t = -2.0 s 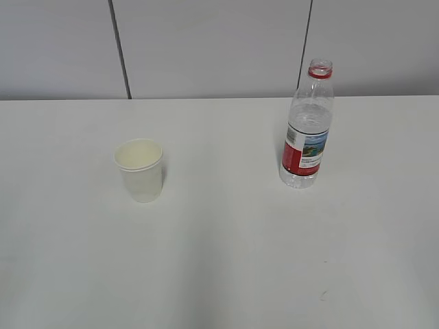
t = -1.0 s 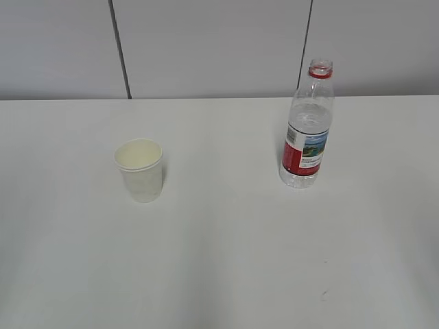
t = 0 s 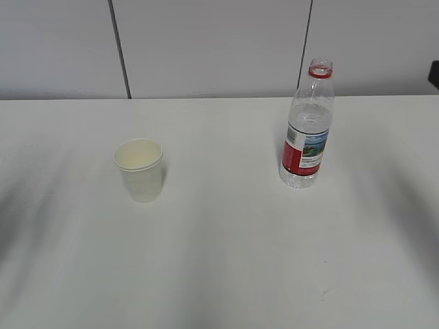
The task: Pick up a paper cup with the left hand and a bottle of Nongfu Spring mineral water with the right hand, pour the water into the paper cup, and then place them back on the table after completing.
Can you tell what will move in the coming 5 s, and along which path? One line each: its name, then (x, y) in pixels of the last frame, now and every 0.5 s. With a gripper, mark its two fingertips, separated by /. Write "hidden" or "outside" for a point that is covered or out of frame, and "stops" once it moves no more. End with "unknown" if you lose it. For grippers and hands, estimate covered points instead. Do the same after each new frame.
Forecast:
robot's left gripper: outside (8, 142)/(35, 147) (62, 172)/(82, 183) (75, 198)/(100, 209) (113, 179)/(140, 192) (139, 168)/(165, 178) (143, 169)/(161, 176) (146, 170)/(163, 178) stops
robot's right gripper: (438, 71)/outside (405, 105)/outside (371, 126)/(410, 119) (368, 116)/(407, 107) (368, 115)/(407, 107) (367, 116)/(406, 107) (363, 118)/(402, 108) (354, 134)/(391, 125) (323, 143)/(357, 136) (304, 134)/(334, 128) (290, 131)/(318, 125)

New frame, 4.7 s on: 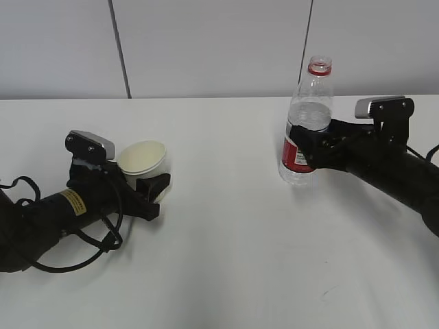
white paper cup: (144, 172) (145, 172) (158, 175) (176, 179) (193, 183) (198, 182) (210, 170) (220, 163) (222, 158) (222, 153) (220, 151)
clear water bottle with red label: (307, 125) (303, 123) (302, 122) (300, 122) (299, 121) (304, 120) (292, 126) (288, 122) (287, 113) (287, 104) (289, 104)
robot's left gripper: (148, 171)/(166, 179) (148, 171)/(166, 179) (149, 171)/(166, 180) (162, 178)/(178, 189) (196, 182)/(211, 196) (204, 181)/(219, 193) (216, 171)/(230, 183) (226, 162)/(239, 175) (226, 153)/(240, 165) (226, 152)/(240, 164) (225, 151)/(239, 162)
robot's right gripper: (298, 134)/(327, 128) (285, 131)/(313, 124) (279, 133)/(304, 126) (282, 132)/(301, 127) (281, 133)/(301, 126) (289, 134)/(308, 124) (279, 141)/(297, 126) (276, 137)/(290, 117) (278, 130)/(288, 107) (284, 116)/(292, 92) (285, 115)/(291, 90)

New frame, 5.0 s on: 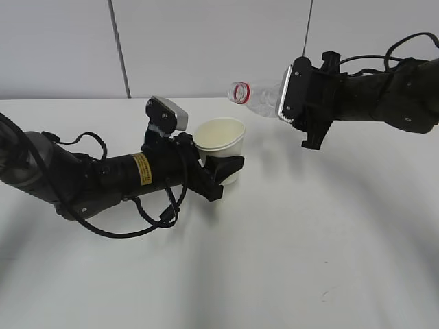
clear water bottle with red label: (289, 104) (290, 92) (290, 91) (289, 90) (288, 90) (288, 90) (288, 90) (288, 89) (288, 88) stops
robot's right gripper: (285, 115)/(291, 90) (288, 102)/(292, 77) (289, 100)/(291, 74) (286, 97)/(287, 71) (287, 97)/(287, 71) (288, 97)/(286, 71) (288, 97)/(286, 71) (288, 92)/(286, 66) stops

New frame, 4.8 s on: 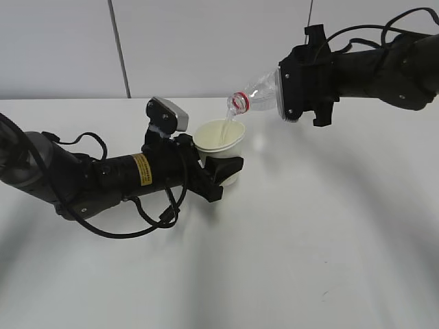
white paper cup: (220, 152) (220, 153) (220, 153) (220, 153) (219, 152) (218, 150) (217, 149) (214, 151) (181, 140) (159, 140) (152, 142)
clear water bottle with red label: (289, 86) (289, 86) (289, 86) (288, 87) (288, 85) (286, 81) (291, 78) (294, 86) (292, 88) (289, 93) (288, 94)
robot's left gripper: (224, 151)/(238, 162) (224, 152)/(239, 163) (224, 152)/(238, 163) (224, 152)/(238, 163) (224, 152)/(238, 163) (222, 149)/(236, 159) (221, 149)/(236, 159) (219, 151)/(233, 161) (188, 141)/(202, 149) (159, 138)/(174, 146) (154, 142)/(169, 149)
robot's right gripper: (288, 92)/(285, 66) (288, 92)/(285, 66) (288, 92)/(285, 66) (288, 92)/(285, 66) (287, 92)/(286, 66) (286, 94)/(292, 68) (282, 92)/(297, 72) (277, 103)/(296, 91) (277, 106)/(296, 96) (270, 110)/(288, 101) (271, 108)/(289, 98)

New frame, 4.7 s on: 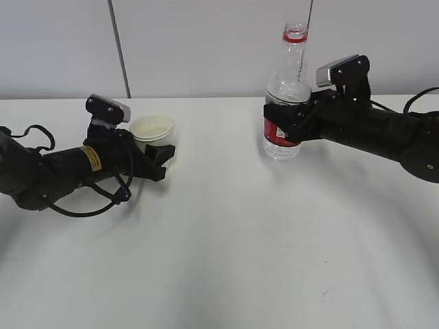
clear water bottle with red label: (287, 95) (289, 94) (289, 93) (289, 93) (288, 100) (286, 116) (286, 119) (286, 119) (285, 120) stops
robot's left gripper: (156, 142)/(171, 149) (153, 142)/(169, 149) (153, 143)/(170, 150) (148, 140)/(171, 148) (143, 149)/(166, 157) (138, 149)/(163, 157) (130, 149)/(155, 157) stops
robot's right gripper: (270, 109)/(287, 100) (271, 107)/(289, 98) (271, 107)/(289, 98) (272, 106)/(289, 97) (271, 110)/(288, 101) (269, 129)/(286, 122) (268, 130)/(285, 123) (267, 132)/(286, 124) (264, 141)/(289, 129) (271, 147)/(294, 137) (282, 158)/(305, 148)

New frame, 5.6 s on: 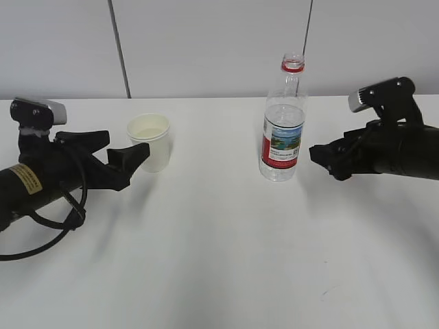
robot's left gripper: (116, 140)/(142, 148) (98, 126)/(126, 130) (80, 93)/(111, 97) (72, 18)/(104, 19) (63, 26)/(94, 27) (47, 51)/(80, 51) (7, 87)/(40, 88) outside/(12, 135) (0, 140)/(29, 140) outside outside
robot's right gripper: (315, 153)/(344, 141) (327, 126)/(359, 114) (340, 84)/(375, 73) (352, 5)/outside (371, 1)/outside (384, 19)/(425, 11) (412, 37)/outside outside (429, 116)/outside outside outside

